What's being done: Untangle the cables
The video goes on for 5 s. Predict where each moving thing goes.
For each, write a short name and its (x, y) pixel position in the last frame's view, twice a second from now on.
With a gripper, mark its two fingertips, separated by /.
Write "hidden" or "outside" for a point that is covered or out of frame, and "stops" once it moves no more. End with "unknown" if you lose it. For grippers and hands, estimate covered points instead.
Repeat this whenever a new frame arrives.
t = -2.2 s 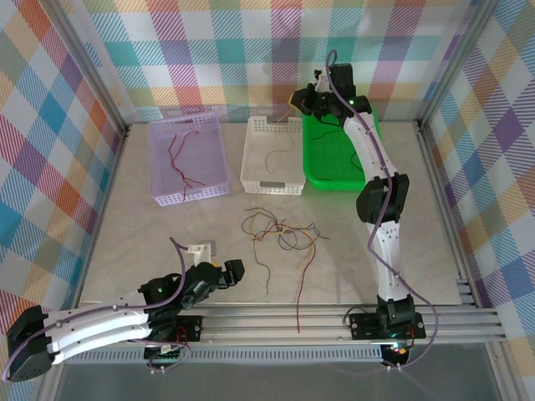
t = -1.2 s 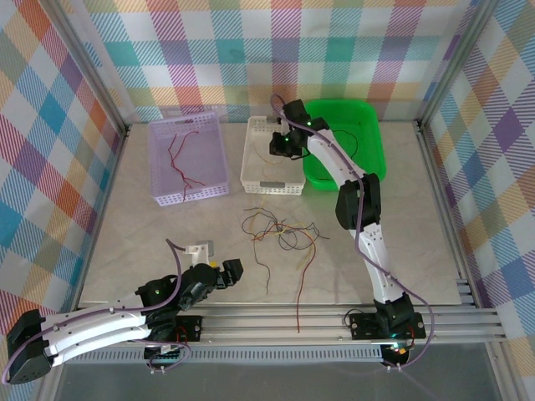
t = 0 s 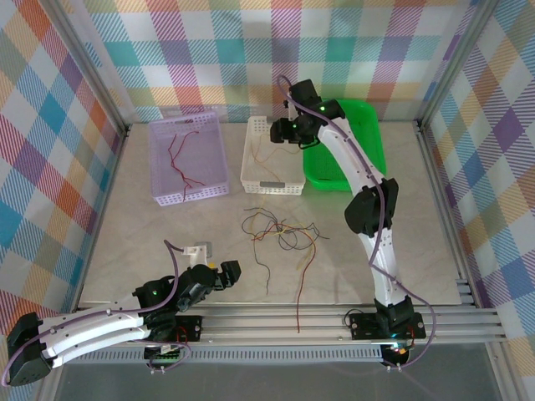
yellow cable: (283, 233) (283, 233) (283, 233) (283, 233) (283, 233) (281, 230) (277, 230) (272, 231) (271, 233) (282, 229) (293, 218)
long red cable: (294, 263) (294, 263) (294, 263) (294, 263) (294, 263) (294, 262) (290, 262) (286, 262) (284, 262) stops
black cable: (270, 242) (270, 242) (270, 242) (270, 242) (270, 242) (270, 242) (268, 242) (265, 243) (262, 245) (251, 248) (239, 249)
black cable: (287, 231) (287, 231) (287, 231) (287, 231) (287, 231) (286, 231) (283, 232) (280, 233) (278, 233) (276, 232) (273, 231)
robot's left gripper: (214, 265)/(236, 263) (216, 265)/(239, 263) (223, 259)/(248, 257) (221, 260)/(247, 258) (218, 262)/(244, 258) (217, 263)/(244, 259) (236, 252)/(262, 249) (244, 248)/(265, 247) (251, 244)/(251, 244) (229, 245)/(229, 245) (209, 252)/(209, 252)
robot's right gripper: (275, 138)/(291, 138) (286, 175)/(305, 174) (281, 229)/(303, 227) (275, 229)/(299, 232) (278, 226)/(287, 230) (283, 220)/(283, 220) (281, 218)/(281, 218) (275, 224)/(275, 224) (277, 227)/(277, 227) (299, 218)/(299, 218) (318, 208)/(318, 208)

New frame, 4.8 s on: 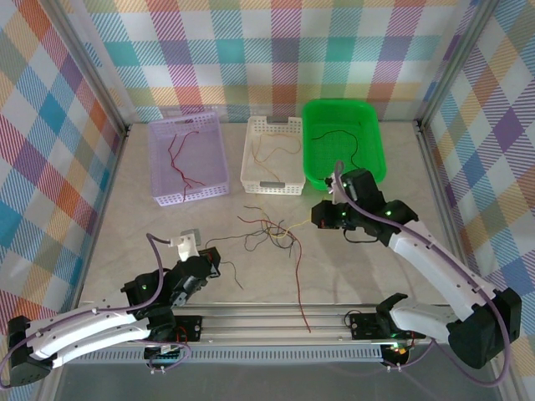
yellow cable: (293, 221) (294, 213) (290, 215) (287, 216) (285, 216) (291, 214) (303, 211) (326, 187) (335, 177) (327, 161) (291, 142)
long red cable: (288, 260) (277, 256) (274, 258) (273, 259) (272, 259) (269, 261) (263, 266) (254, 275) (251, 279) stops
black cable: (240, 251) (237, 247) (254, 246) (257, 245) (256, 245) (252, 246) (241, 251) (225, 256) stops
black cable: (274, 231) (270, 230) (269, 230) (267, 231) (264, 232) (259, 234) (251, 238) (241, 244) stops
robot's left gripper: (215, 248)/(215, 248) (210, 252)/(211, 252) (235, 249)/(256, 248) (254, 246)/(275, 248) (265, 243)/(283, 245) (266, 241)/(272, 241) (256, 245)/(257, 245) (224, 248)/(224, 248) (213, 249)/(213, 249) (217, 242)/(217, 242) (217, 242)/(217, 242)
robot's right gripper: (311, 215)/(311, 215) (315, 203)/(315, 203) (308, 206)/(308, 206) (305, 210)/(305, 210) (305, 207)/(305, 207) (307, 206)/(307, 206) (317, 202)/(317, 202) (344, 190)/(344, 190) (354, 182)/(354, 182) (342, 156)/(342, 156) (309, 128)/(309, 128)

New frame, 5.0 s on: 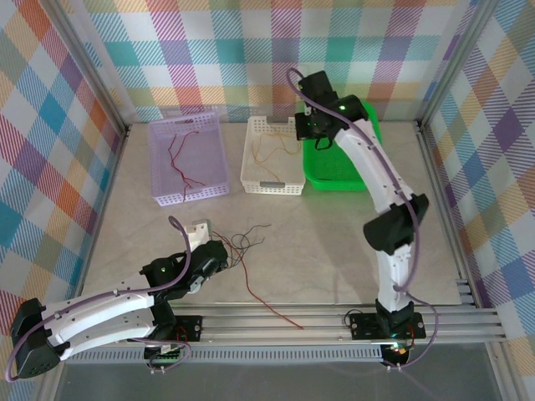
yellow cable: (291, 142) (272, 149) (267, 157) (265, 161) (268, 158) (272, 154) stops
robot's right gripper: (309, 128)/(309, 128) (288, 143)/(288, 143) (270, 161)/(270, 161) (264, 172)/(264, 172) (259, 175)/(259, 175) (275, 167)/(275, 167) (278, 173)/(278, 173) (274, 161)/(280, 161) (272, 149)/(286, 149) (270, 151)/(291, 152) (265, 249)/(283, 244)

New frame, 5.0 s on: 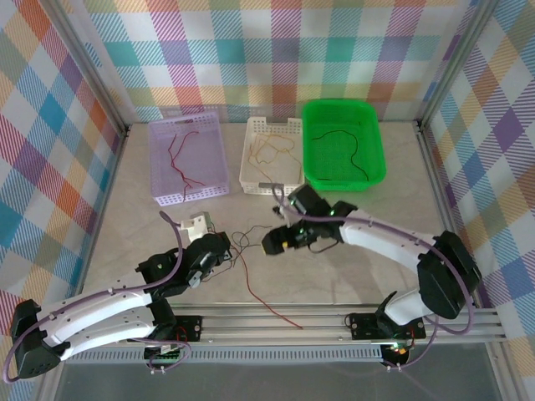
long red cable: (251, 280) (251, 280) (251, 280) (255, 276) (275, 258) (306, 236) (328, 211) (328, 199) (303, 190) (299, 199) (302, 206)
black cable: (222, 254) (221, 253) (219, 253) (218, 252) (218, 252) (218, 253) (222, 252) (226, 251) (231, 251) (237, 252) (237, 252)
black cable: (237, 242) (233, 242) (231, 242) (229, 242) (230, 242) (233, 244) (237, 244) (242, 243) (246, 244) (266, 250) (266, 250)
robot's left gripper: (223, 234)/(223, 234) (221, 232)/(221, 232) (217, 231)/(218, 231) (213, 232)/(213, 232) (210, 232)/(210, 232) (210, 236)/(210, 236) (223, 236)/(224, 236) (237, 235)/(237, 235) (245, 238)/(245, 238) (260, 227)/(278, 227) (260, 209)/(287, 207)
robot's right gripper: (265, 248)/(283, 243) (248, 271)/(264, 262) (238, 266)/(248, 260) (248, 259)/(248, 259) (272, 243)/(272, 243) (306, 218)/(306, 218) (332, 192)/(332, 192) (333, 178)/(333, 178) (308, 170)/(308, 170) (303, 180)/(303, 180) (307, 187)/(307, 187)

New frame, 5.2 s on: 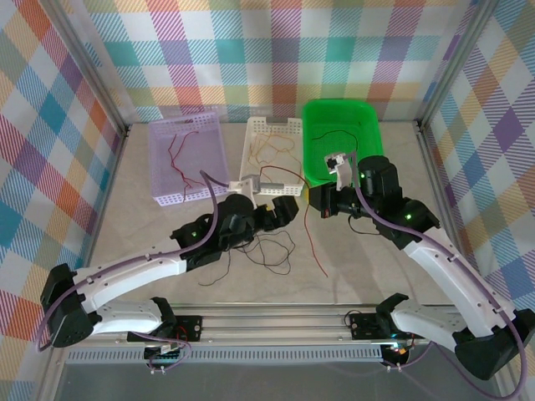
long red cable: (303, 209) (305, 205) (302, 210) (299, 215) (297, 215) (294, 213) (259, 188) (214, 164) (176, 150) (174, 125) (179, 117)
robot's left gripper: (269, 206)/(294, 200) (282, 197)/(305, 186) (287, 193)/(309, 181) (274, 177)/(289, 164) (285, 178)/(295, 170) (289, 174)/(289, 174) (259, 165)/(259, 165) (218, 149)/(218, 149) (189, 128)/(189, 128) (174, 96)/(174, 96) (182, 92)/(182, 92)
robot's right gripper: (306, 192)/(306, 192) (308, 191)/(308, 191) (310, 186)/(310, 186) (304, 199)/(304, 199) (300, 206)/(300, 206) (299, 207)/(299, 207) (300, 211)/(309, 205) (315, 214)/(340, 205) (338, 225)/(368, 219) (342, 232)/(371, 226) (340, 232)/(369, 226)

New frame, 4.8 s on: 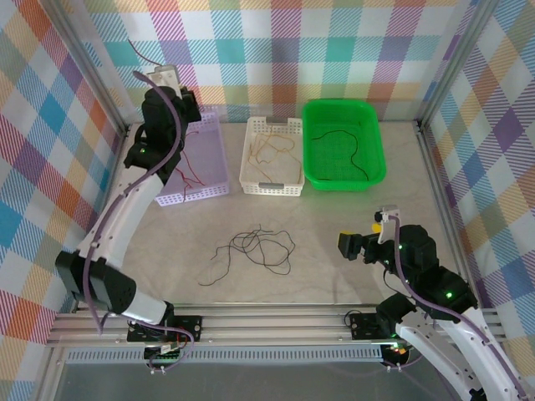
long red cable: (174, 109) (186, 129) (189, 156) (190, 160) (191, 163) stops
robot's left gripper: (178, 89)/(178, 89) (193, 111)/(193, 111) (199, 151)/(199, 151) (200, 167)/(200, 167) (200, 164)/(206, 161) (193, 165)/(212, 156) (180, 127)/(206, 113) (158, 190)/(188, 180) (163, 218)/(192, 208) (158, 218)/(188, 208) (157, 217)/(187, 207)
robot's right gripper: (341, 232)/(371, 226) (339, 233)/(368, 226) (337, 235)/(365, 227) (336, 235)/(364, 228) (336, 235)/(364, 227) (336, 235)/(364, 227) (322, 241)/(347, 232) (289, 245)/(314, 234) (278, 238)/(298, 230) (282, 234)/(292, 230) (286, 229)/(286, 229)

